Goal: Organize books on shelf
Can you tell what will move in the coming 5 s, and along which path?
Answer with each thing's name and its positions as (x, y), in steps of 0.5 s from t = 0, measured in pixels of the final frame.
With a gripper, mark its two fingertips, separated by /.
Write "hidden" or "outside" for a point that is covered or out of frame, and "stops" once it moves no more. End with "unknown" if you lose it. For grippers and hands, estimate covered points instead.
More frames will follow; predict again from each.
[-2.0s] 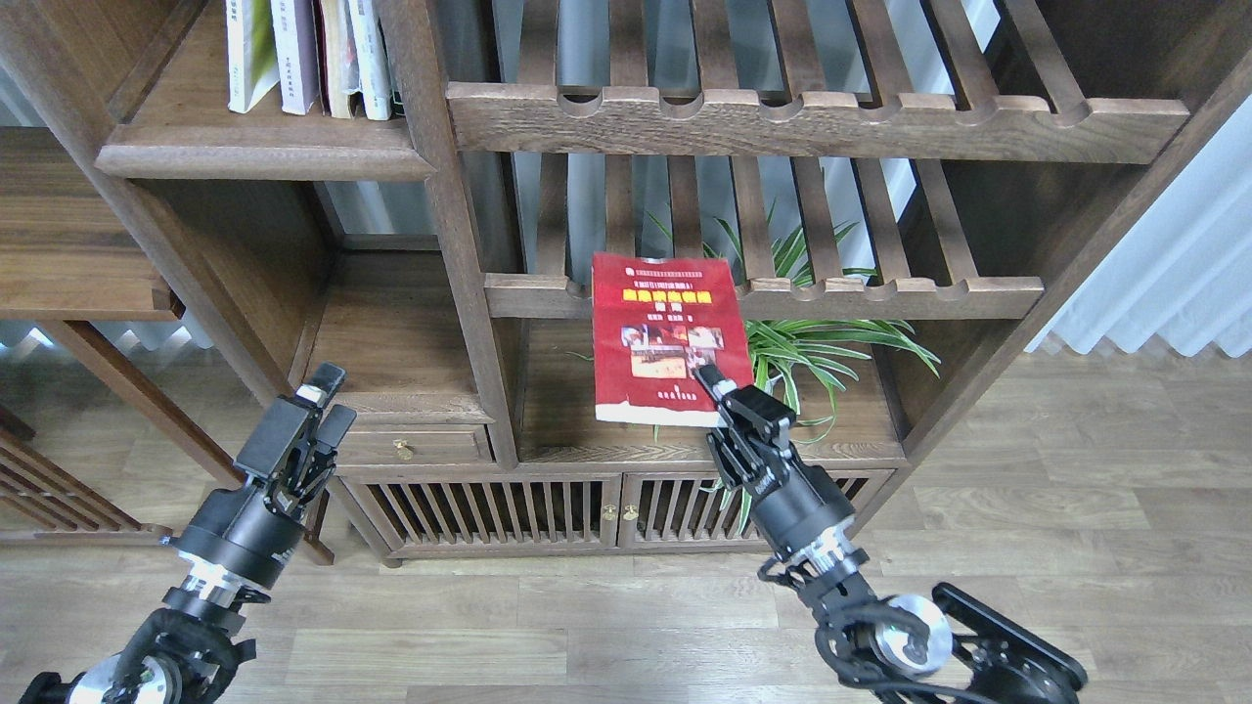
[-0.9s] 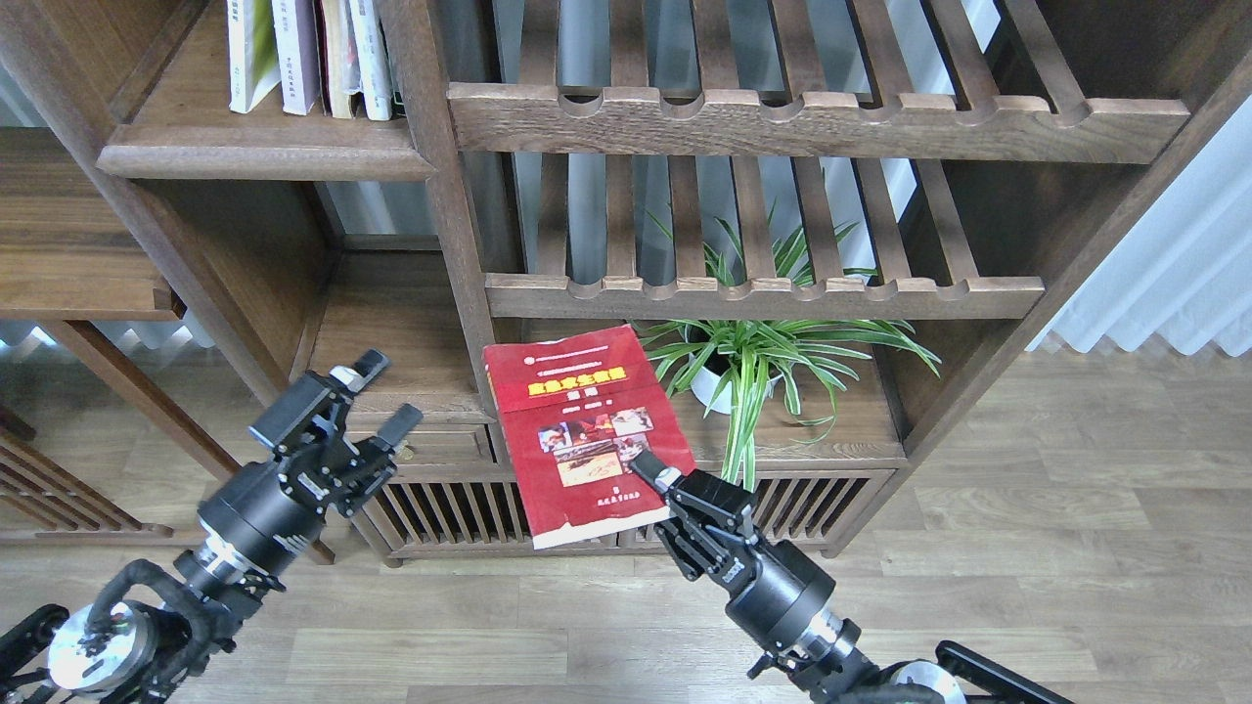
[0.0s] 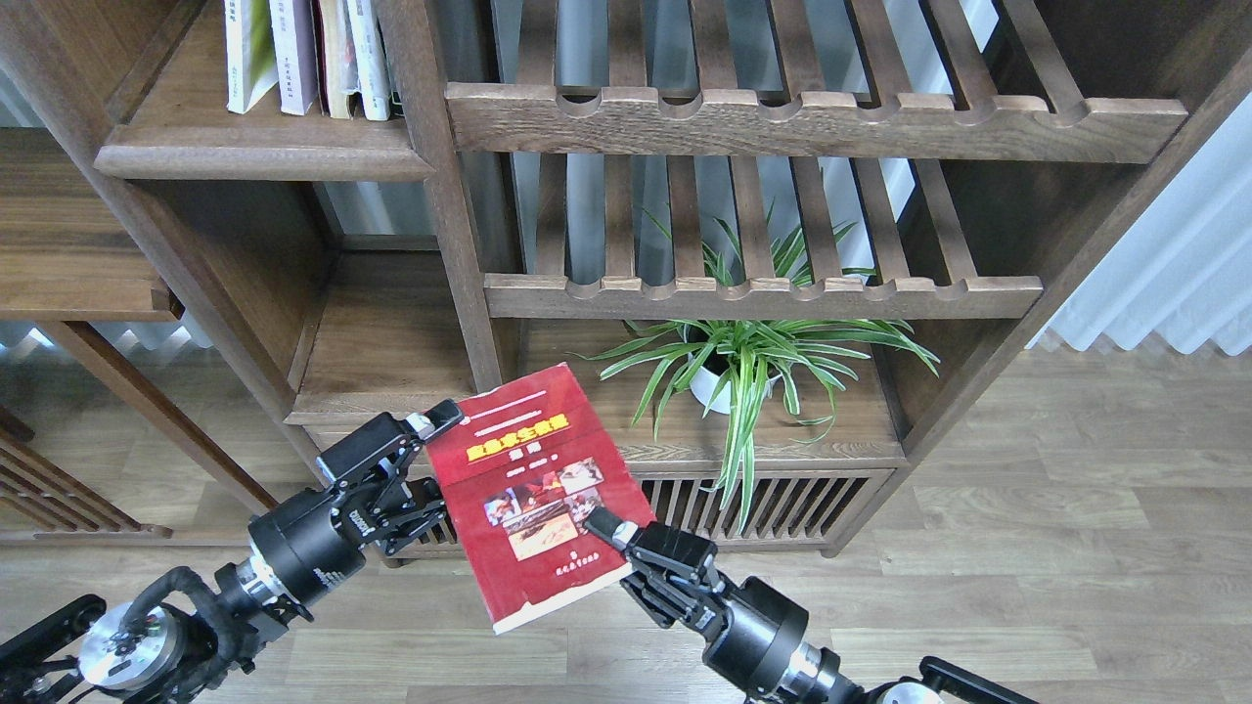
red book: (536, 497) (525, 505) (512, 495) (458, 477) (393, 438) (402, 441) (312, 475) (204, 420) (219, 315) (211, 228) (185, 127)
robot's left gripper: (471, 405)/(516, 460) (510, 446)/(521, 462) (496, 453)/(496, 453) (443, 441)/(443, 441) (389, 390)/(389, 390) (407, 407)/(407, 407) (302, 445)/(302, 445) (192, 385)/(192, 385) (220, 277)/(220, 277) (194, 207)/(194, 207) (167, 54)/(167, 54)
robot's right gripper: (581, 522)/(577, 526) (578, 523)/(575, 528) (599, 502)/(572, 537) (693, 424)/(629, 481) (695, 419)/(629, 465) (692, 408)/(627, 454) (677, 409)/(613, 454) (674, 411)/(610, 456) (672, 404)/(608, 449) stops

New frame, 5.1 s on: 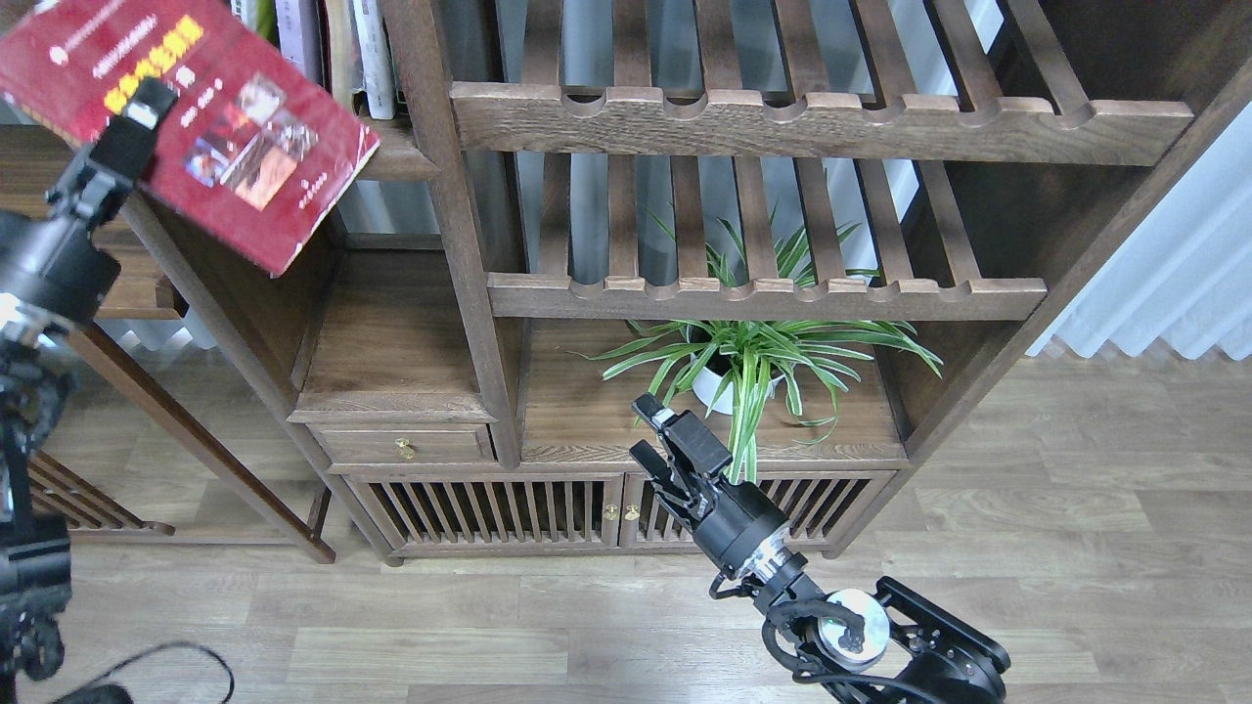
red book: (182, 113) (200, 35) (98, 10) hidden hidden hidden hidden hidden hidden (132, 2) (182, 16)
robot's right gripper: (670, 398)/(606, 444) (669, 394)/(605, 439) (663, 392)/(598, 438) (660, 390)/(595, 436) (659, 386)/(594, 432) (658, 383)/(593, 430) (657, 381)/(592, 428) (654, 375)/(587, 421) stops

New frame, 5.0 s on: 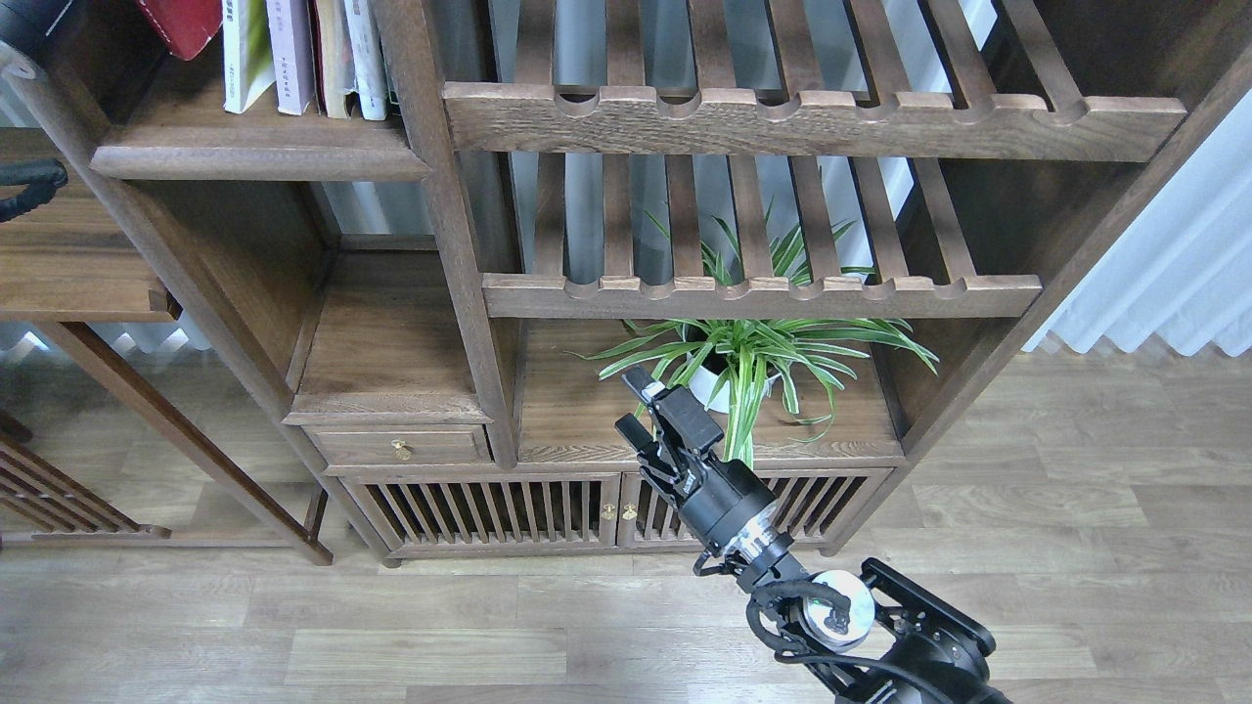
red book: (182, 16) (186, 20) (197, 20) (200, 27) (212, 27) (222, 26) (231, 25) (233, 24) (243, 41) (237, 35) (233, 34)
green and white book: (252, 49) (252, 49) (252, 49) (253, 49) (260, 49) (264, 50) (268, 51) stops

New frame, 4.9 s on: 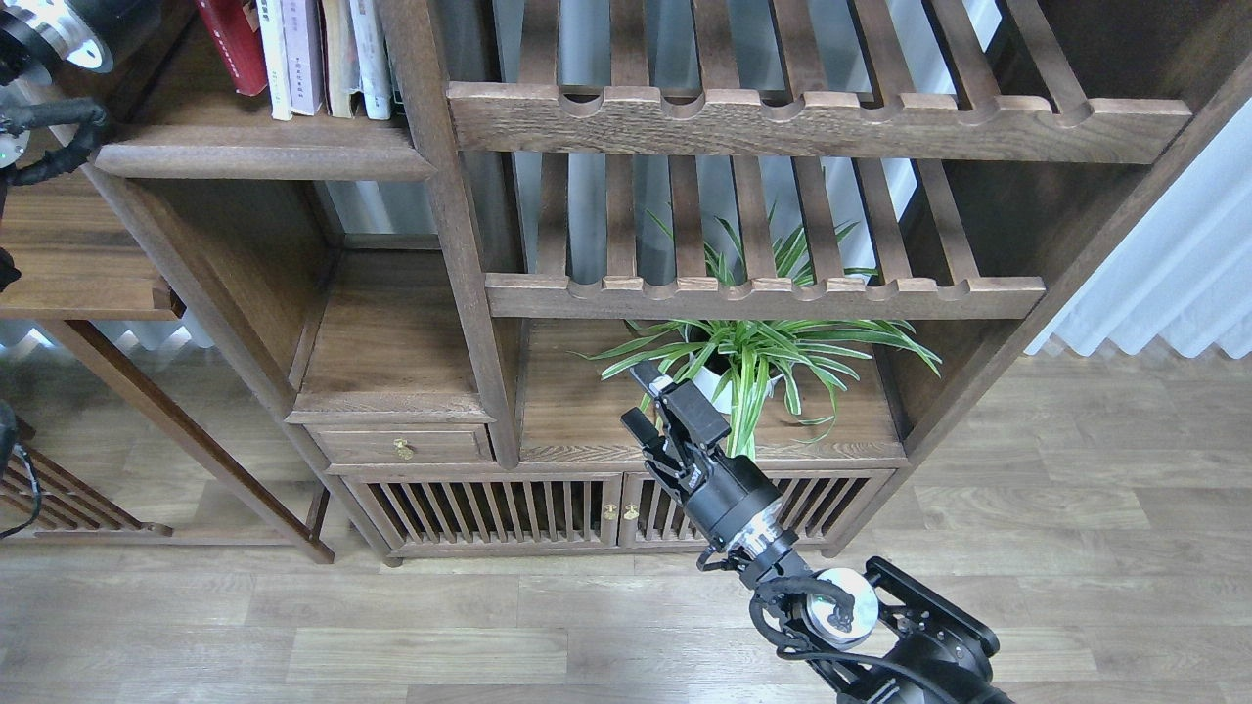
robot's left gripper: outside outside outside outside outside outside outside outside outside outside/(611, 25) (609, 21)/(653, 148)
robot's right gripper: (667, 367)/(599, 410) (667, 367)/(599, 410) (667, 368)/(599, 410) (667, 367)/(599, 410) (667, 367)/(599, 410) (666, 364)/(598, 407) (670, 360)/(602, 402) (674, 355)/(605, 395) (700, 334)/(630, 369) (720, 329)/(649, 361) (772, 315)/(699, 342)

